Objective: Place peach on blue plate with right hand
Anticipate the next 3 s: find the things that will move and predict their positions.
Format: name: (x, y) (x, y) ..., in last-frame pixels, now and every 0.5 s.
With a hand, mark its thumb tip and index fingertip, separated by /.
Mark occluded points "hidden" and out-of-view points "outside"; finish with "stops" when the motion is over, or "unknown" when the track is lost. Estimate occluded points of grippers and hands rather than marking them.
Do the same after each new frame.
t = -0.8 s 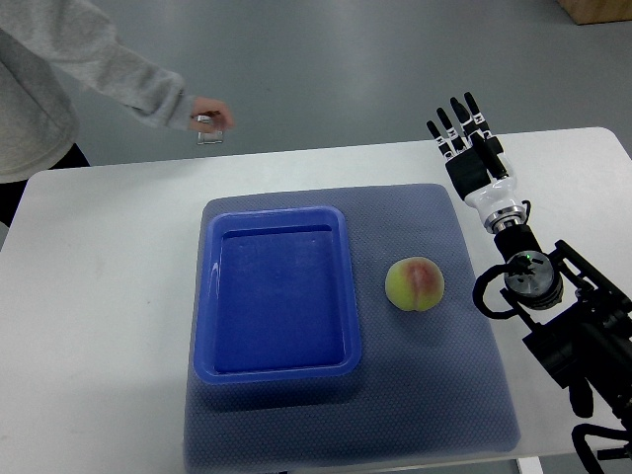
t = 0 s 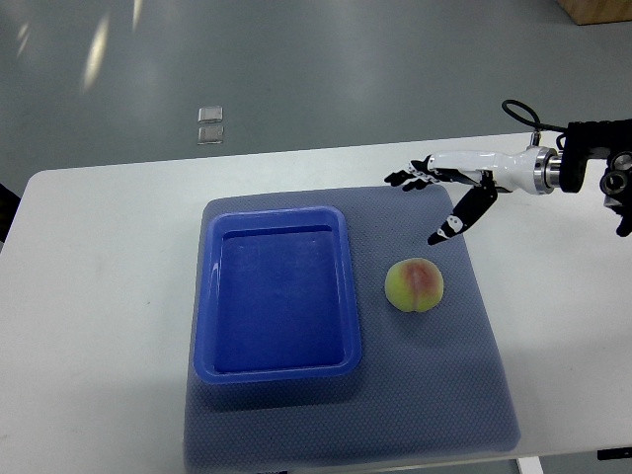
yellow-red peach: (414, 284) (414, 284) (414, 284) (411, 263) (361, 223) (287, 244) (268, 264)
black and white robot hand: (430, 242)/(386, 180) (452, 282)/(398, 227) (435, 297)/(390, 243) (420, 284)/(384, 234) (367, 243)/(337, 198) (291, 264)/(264, 220) (285, 231)/(263, 171)

